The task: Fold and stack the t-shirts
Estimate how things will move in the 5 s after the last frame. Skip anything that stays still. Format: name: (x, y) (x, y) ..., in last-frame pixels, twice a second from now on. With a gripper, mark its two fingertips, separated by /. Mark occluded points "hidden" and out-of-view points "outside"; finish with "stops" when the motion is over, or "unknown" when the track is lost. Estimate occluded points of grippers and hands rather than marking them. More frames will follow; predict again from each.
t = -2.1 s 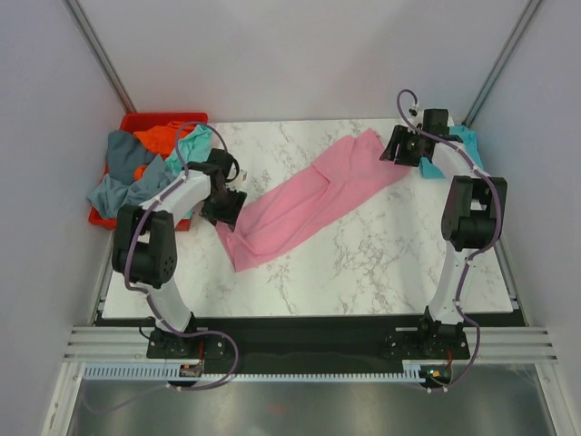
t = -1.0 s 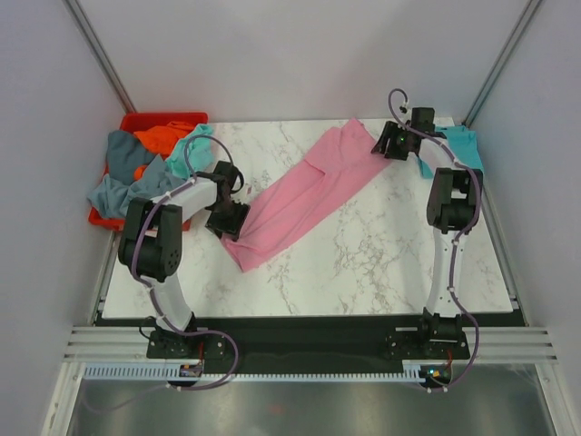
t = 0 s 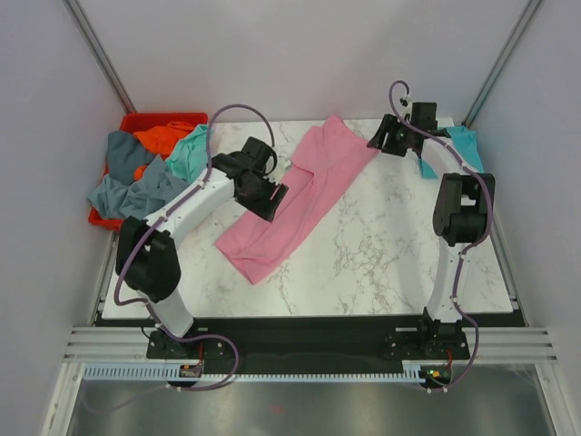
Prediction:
pink t-shirt: (300, 197) (300, 197) (300, 199) (306, 205) (314, 207) stops
robot's left gripper: (254, 208)/(271, 219) (260, 243)/(275, 254) (266, 254)/(279, 264) (296, 267)/(308, 279) (323, 270)/(334, 284) (330, 255)/(343, 281) (311, 187)/(335, 214) (260, 229)/(285, 230) (257, 263)/(276, 258) (261, 270)/(277, 263) (268, 277)/(283, 270)
robot's right gripper: (368, 146)/(382, 151) (367, 161)/(379, 167) (365, 156)/(368, 158) (348, 147)/(352, 149) (343, 140)/(349, 142) (351, 130)/(364, 135) (392, 133)/(401, 142) (376, 214)/(387, 224) (384, 240)/(396, 252) (359, 261)/(372, 273) (340, 270)/(352, 281)

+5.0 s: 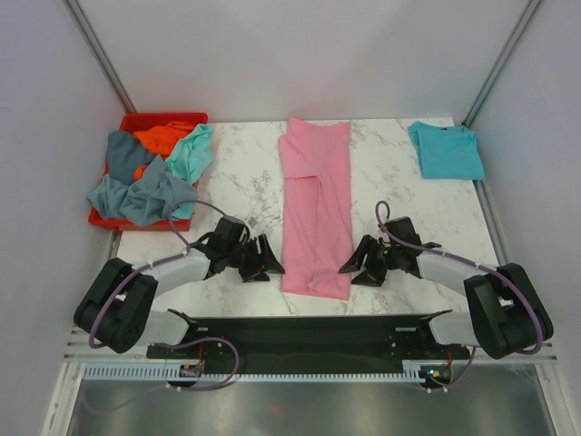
pink t-shirt: (317, 207) (317, 207) (317, 207) (317, 201) (319, 182) (319, 175) stops
robot's left gripper: (269, 277)/(284, 271) (276, 281)/(288, 275) (284, 283)/(288, 281) (290, 271)/(290, 271) (293, 225)/(293, 225) (296, 185)/(296, 185) (284, 176)/(303, 170) (277, 210)/(292, 202) (279, 235)/(292, 224) (286, 223)/(298, 214) (288, 222)/(300, 214)
robot's right gripper: (340, 272)/(352, 282) (340, 283)/(349, 290) (344, 288)/(347, 290) (348, 272)/(348, 272) (357, 219)/(357, 219) (349, 177)/(349, 177) (340, 165)/(350, 169) (355, 191)/(365, 198) (353, 228)/(362, 236) (349, 211)/(356, 220) (348, 206)/(354, 214)

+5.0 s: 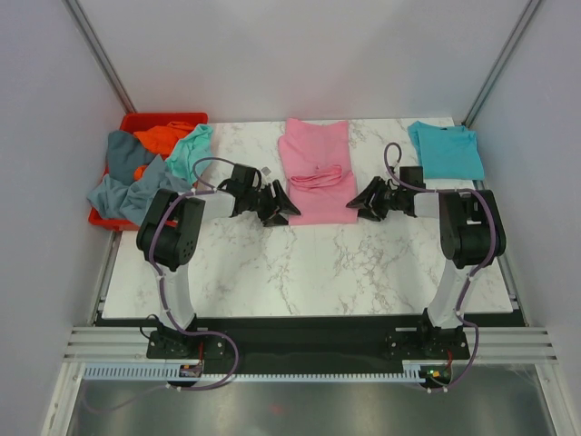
robot's left gripper: (289, 223)/(300, 214) (290, 224)/(300, 216) (290, 226)/(299, 218) (293, 225)/(293, 225) (295, 208)/(295, 208) (297, 220)/(297, 220) (283, 203)/(283, 203) (284, 171)/(284, 171) (283, 157)/(283, 157) (265, 139)/(280, 137) (254, 158)/(275, 154)
robot's right gripper: (348, 206)/(354, 214) (349, 213)/(356, 221) (349, 216)/(356, 224) (350, 219)/(350, 219) (352, 201)/(352, 201) (356, 202)/(356, 202) (351, 188)/(351, 188) (343, 157)/(343, 157) (334, 145)/(334, 145) (326, 125)/(337, 130) (332, 126)/(342, 131)

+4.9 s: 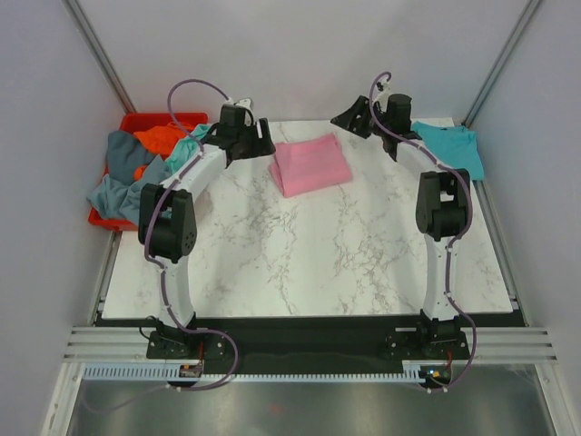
pink t-shirt: (310, 165) (310, 165) (310, 165) (310, 166) (309, 168) (307, 169) (306, 170) (305, 170) (307, 168) (327, 157) (369, 162)
robot's left gripper: (253, 153)/(274, 150) (256, 184)/(273, 178) (283, 154)/(299, 154) (287, 158)/(305, 163) (280, 175)/(298, 180) (276, 177)/(294, 184) (274, 177)/(292, 186) (272, 177)/(291, 186) (269, 175)/(290, 185) (265, 148)/(289, 159) (266, 139)/(292, 149)
robot's right gripper: (331, 122)/(342, 127) (336, 146)/(346, 152) (347, 150)/(356, 157) (353, 145)/(365, 149) (364, 129)/(378, 132) (359, 139)/(371, 143) (337, 157)/(344, 165) (325, 159)/(329, 169) (322, 169)/(322, 169) (340, 148)/(340, 148) (386, 153)/(386, 153)

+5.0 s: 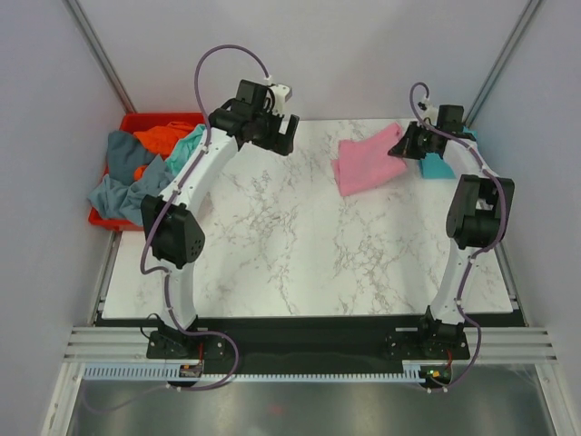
pink t-shirt: (369, 162) (392, 154) (398, 146) (408, 144) (424, 144) (438, 144) (434, 143) (445, 139) (456, 147) (460, 155) (460, 155)
folded teal t-shirt: (447, 152) (447, 152) (447, 152) (447, 152) (450, 152) (459, 154) stops
robot's left gripper: (266, 140)/(292, 150) (266, 145)/(291, 155) (272, 147)/(298, 158) (274, 145)/(299, 157) (279, 148)/(304, 160) (282, 151)/(307, 163) (283, 151)/(308, 163) (283, 151)/(308, 163) (283, 151)/(308, 163) (289, 153)/(314, 167) (285, 144)/(311, 158)
robot's right gripper: (391, 153)/(391, 153) (414, 147)/(414, 147) (419, 135)/(419, 135) (429, 134)/(429, 134) (452, 133)/(452, 133) (463, 139)/(463, 139) (447, 128)/(447, 128) (465, 126)/(465, 126) (486, 144)/(486, 144) (482, 140)/(504, 144) (461, 127)/(488, 131)

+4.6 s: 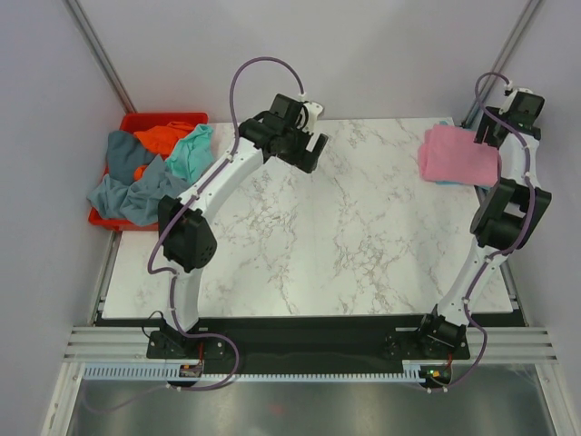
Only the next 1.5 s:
robot's left gripper: (290, 153)/(315, 167) (276, 132)/(304, 146) (214, 121)/(246, 126) (206, 141)/(239, 144)
robot's right gripper: (481, 139)/(504, 143) (437, 123)/(469, 124) (371, 119)/(402, 113) (389, 145)/(422, 146)

